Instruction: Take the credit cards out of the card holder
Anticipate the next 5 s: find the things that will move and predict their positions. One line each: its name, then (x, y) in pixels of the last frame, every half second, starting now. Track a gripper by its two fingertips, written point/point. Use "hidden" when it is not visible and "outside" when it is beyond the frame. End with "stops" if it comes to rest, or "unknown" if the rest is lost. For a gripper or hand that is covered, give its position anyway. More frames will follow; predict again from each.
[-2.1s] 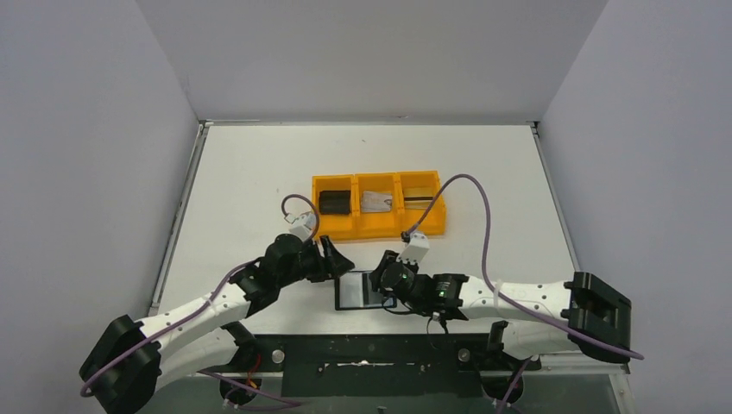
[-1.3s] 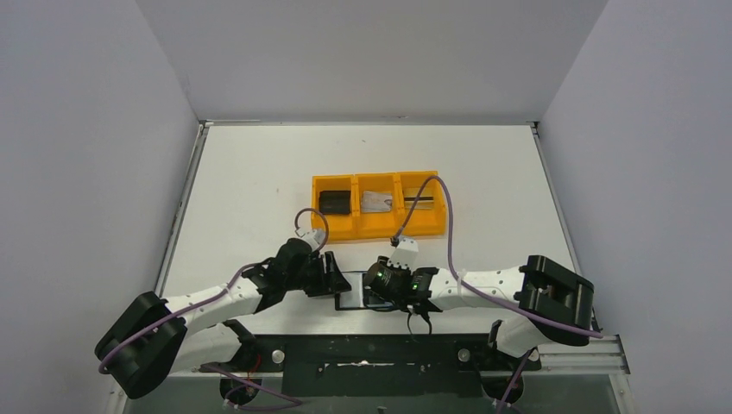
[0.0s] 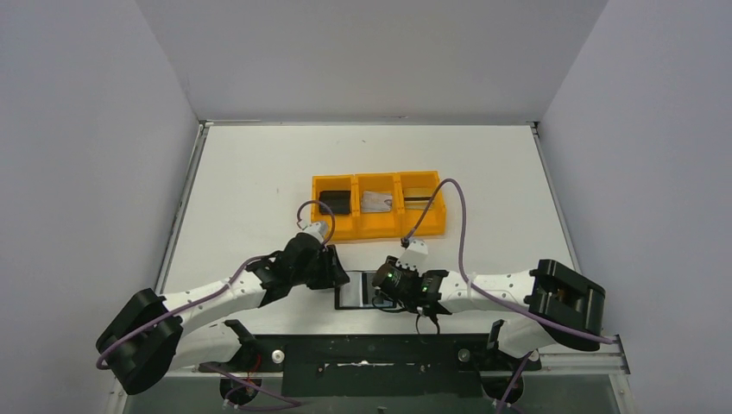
robot's left gripper: (339, 280)/(349, 279) (356, 280)/(366, 280) (356, 290)/(364, 289) (360, 290)/(363, 290) (364, 292)/(365, 292) (363, 292)/(363, 292) stops

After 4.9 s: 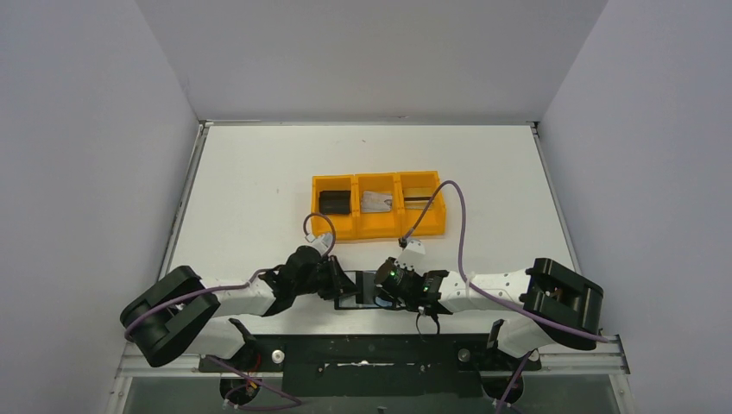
black credit card: (366, 287) (349, 280) (332, 266) (323, 265) (324, 266) (333, 265) (348, 262) stops
robot's left gripper: (359, 290)/(359, 290) (345, 282)/(345, 282) (329, 271)/(329, 271) (319, 269)/(319, 269) (319, 271)/(319, 271) (331, 268)/(331, 268) (342, 263)/(342, 263) (350, 268)/(350, 268) stops
robot's right gripper: (377, 286)/(378, 286) (380, 285)/(382, 285) (360, 273)/(376, 274) (369, 284)/(375, 285) (370, 280)/(389, 281) (372, 275)/(399, 279) (374, 267)/(390, 271) (361, 266)/(370, 266) (358, 267)/(360, 266) (356, 267)/(357, 267) (354, 268)/(354, 268)

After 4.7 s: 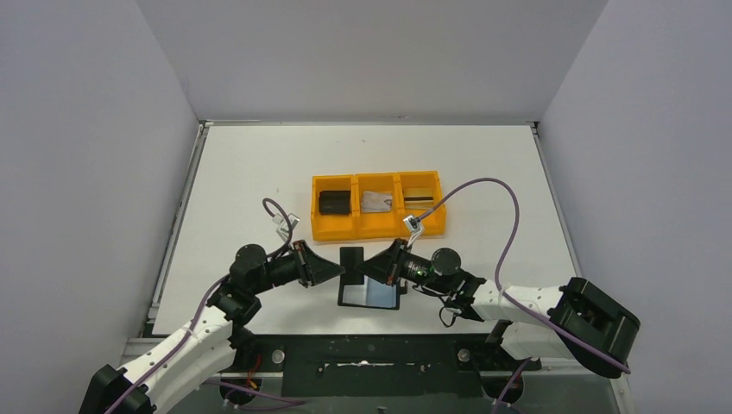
black credit card: (351, 265) (351, 266) (353, 265) (356, 261) (355, 234) hidden (336, 206) (335, 203) hidden hidden hidden
robot's left gripper: (345, 269)/(345, 269) (342, 270)/(343, 270) (325, 261)/(340, 262) (277, 235)/(304, 231) (244, 235)/(275, 227) (237, 237)/(269, 226) (230, 241)/(261, 228) (223, 241)/(254, 227) stops
robot's right gripper: (354, 266)/(355, 266) (353, 267)/(353, 267) (357, 266)/(357, 266) (358, 262)/(358, 262) (357, 237)/(357, 237) (340, 211)/(340, 211) (342, 202)/(342, 202) (335, 198)/(335, 198) (333, 198)/(333, 198) (335, 193)/(335, 193) (336, 199)/(337, 193)

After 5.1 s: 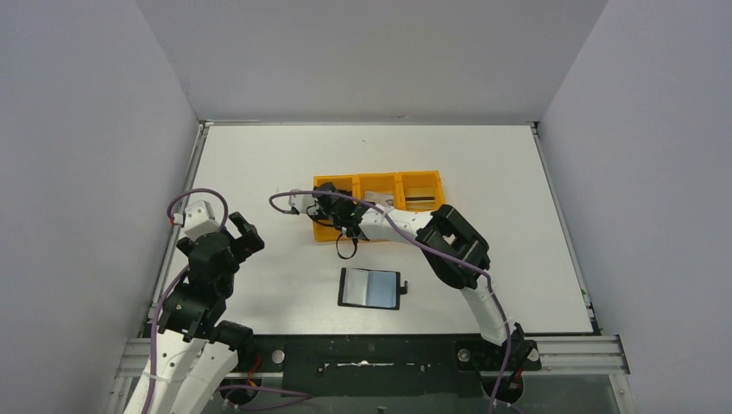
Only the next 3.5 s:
robot's right gripper: (335, 200)/(337, 192) (337, 203)/(342, 186) (339, 188)/(357, 165) (382, 221)/(413, 216) (358, 286)/(389, 285) (365, 289)/(396, 290) (372, 288)/(390, 288) (367, 285)/(387, 284)

